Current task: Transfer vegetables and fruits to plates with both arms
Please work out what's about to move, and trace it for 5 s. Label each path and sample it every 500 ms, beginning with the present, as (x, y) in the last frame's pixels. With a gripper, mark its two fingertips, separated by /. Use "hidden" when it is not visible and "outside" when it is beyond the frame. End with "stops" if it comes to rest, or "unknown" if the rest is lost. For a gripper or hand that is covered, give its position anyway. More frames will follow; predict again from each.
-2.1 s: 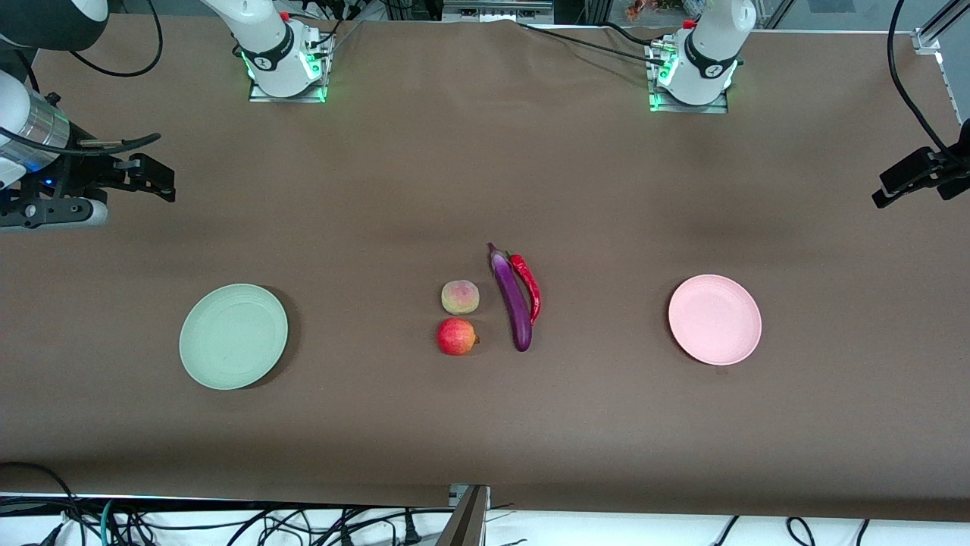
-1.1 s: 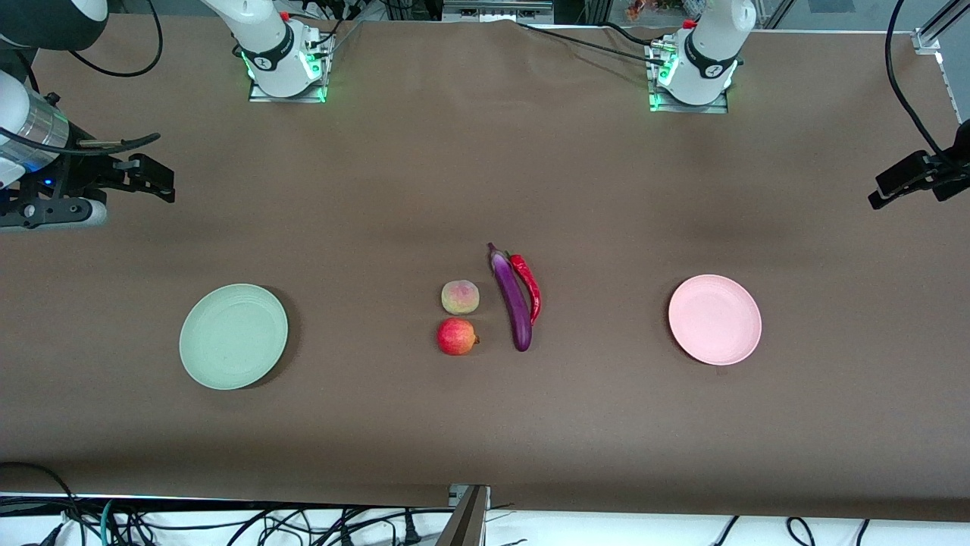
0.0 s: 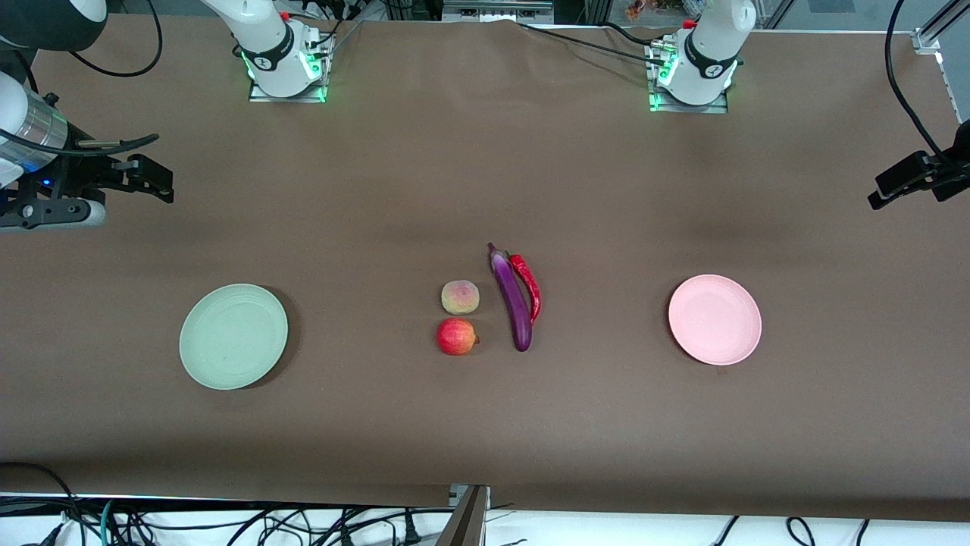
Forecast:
pale pink peach: (459, 296) (459, 296) (459, 296) (459, 296) (459, 296) (459, 296) (459, 296) (458, 296) (456, 298) (453, 299) (361, 313)
robot's left gripper: (872, 203)/(932, 195) (872, 204)/(932, 195) (872, 204)/(932, 195) (872, 204)/(932, 195) (872, 204)/(932, 195) (872, 204)/(932, 195) (852, 203)/(912, 197) (707, 252)/(758, 242) (578, 299)/(619, 282) (558, 321)/(593, 302) (546, 308)/(573, 294)
robot's right gripper: (105, 201)/(167, 198) (103, 202)/(165, 199) (112, 213)/(174, 209) (151, 244)/(207, 239) (265, 297)/(313, 285) (364, 290)/(408, 289) (422, 285)/(463, 289) (436, 296)/(475, 299) (443, 298)/(477, 299) (436, 302)/(471, 302) (336, 315)/(375, 312)

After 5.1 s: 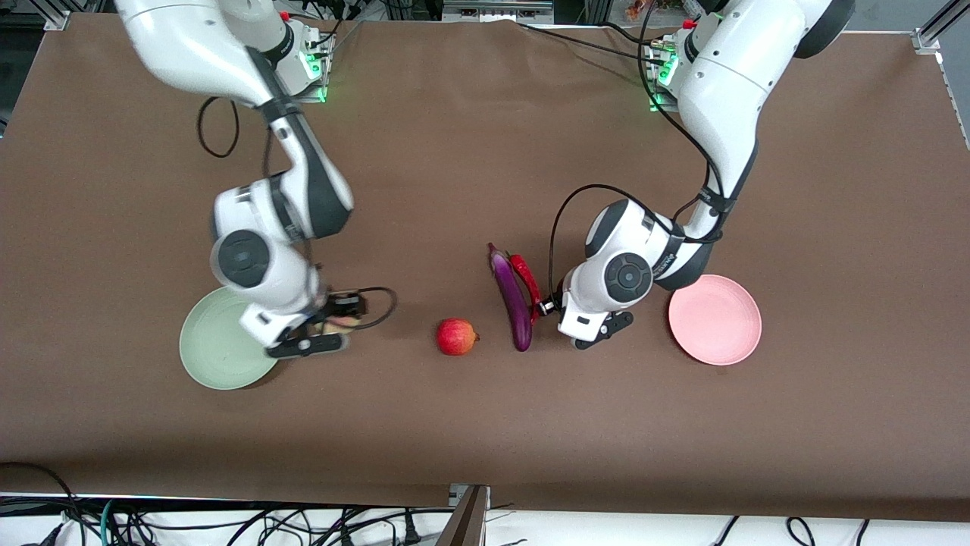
pale pink peach: (344, 315) (247, 337) (216, 344) stops
red chili pepper: (527, 285) (523, 282) (520, 281) (520, 281) (519, 281) (521, 283) (530, 291) (608, 309) (718, 328) (723, 324) (723, 320)
robot's left gripper: (544, 305)/(569, 292) (529, 293)/(554, 279) (527, 298)/(553, 284) (516, 290)/(542, 275) (516, 284)/(541, 270) (504, 278)/(526, 266) (515, 278)/(523, 274) (610, 308)/(619, 306) (716, 324)/(726, 323) (718, 317)/(728, 316) (718, 321)/(747, 319)
robot's right gripper: (314, 321)/(353, 316) (197, 343)/(233, 329) (195, 347)/(230, 333) (198, 348)/(233, 334) (202, 349)/(242, 332) (250, 340)/(292, 328) (337, 331)/(379, 329) (408, 332)/(447, 335) (429, 336)/(467, 338) (439, 336)/(477, 336) (441, 341)/(475, 339)

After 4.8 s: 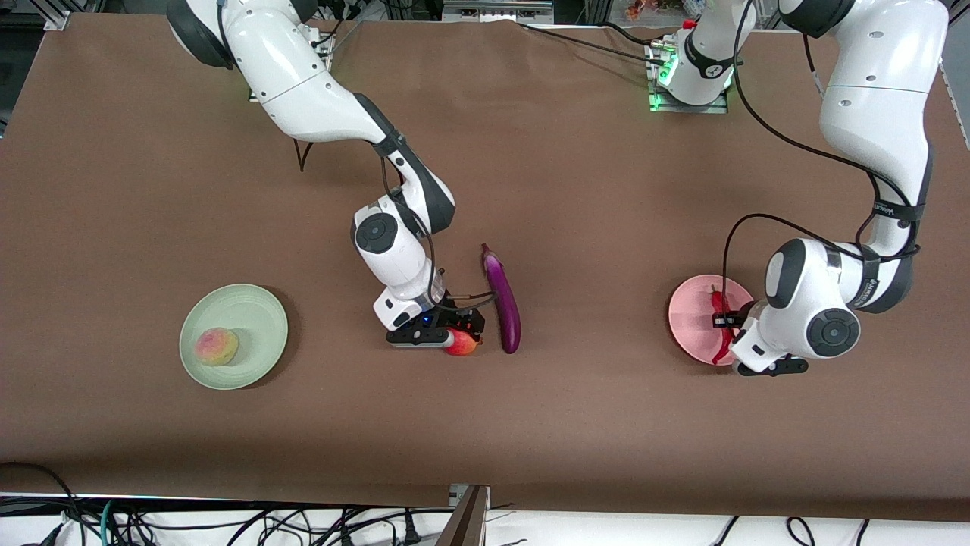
red pomegranate: (459, 338) (452, 343) (359, 350) (284, 348) (251, 342) (248, 332) stops
purple eggplant: (502, 300) (502, 300) (502, 300) (502, 300) (510, 303) (549, 317) (591, 330) (684, 338) (711, 326) stops
robot's left gripper: (722, 316)/(737, 315) (696, 330)/(739, 329) (575, 308)/(614, 297) (498, 297)/(534, 282) (488, 301)/(521, 285) (495, 306)/(510, 299) (580, 331)/(588, 329) (674, 334)/(677, 334) (697, 321)/(700, 321) (696, 310)/(703, 310) (692, 311)/(714, 310)
robot's right gripper: (440, 339)/(476, 338) (434, 343)/(468, 342) (343, 342)/(380, 340) (251, 353)/(289, 342) (230, 345)/(266, 334) (225, 342)/(262, 330) (199, 334)/(242, 320) (153, 298)/(203, 281) (98, 244)/(156, 226) (74, 212)/(137, 195) (80, 204)/(142, 190)

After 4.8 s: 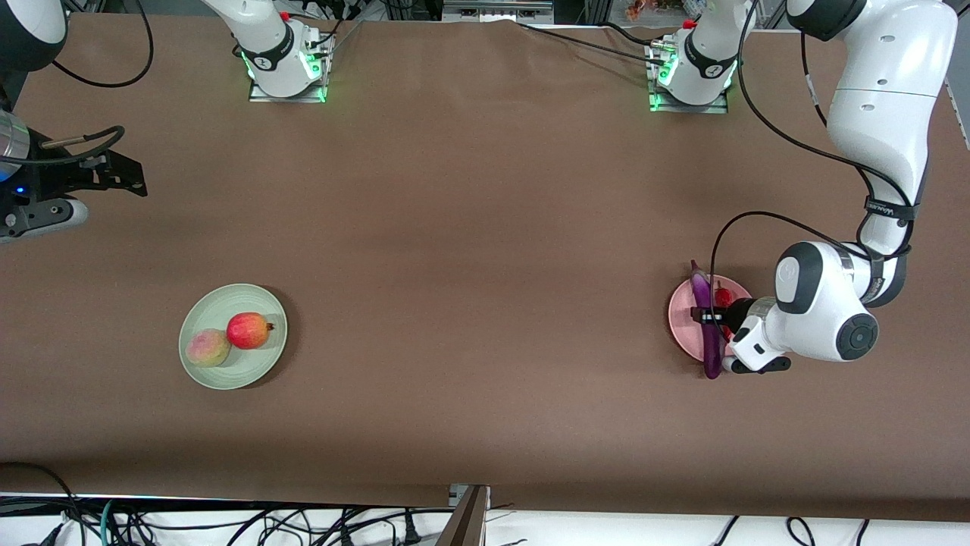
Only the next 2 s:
robot's left gripper: (693, 311)/(712, 310) (691, 311)/(719, 310) (718, 308)/(759, 308) (807, 240)/(863, 241) (850, 193)/(913, 188)

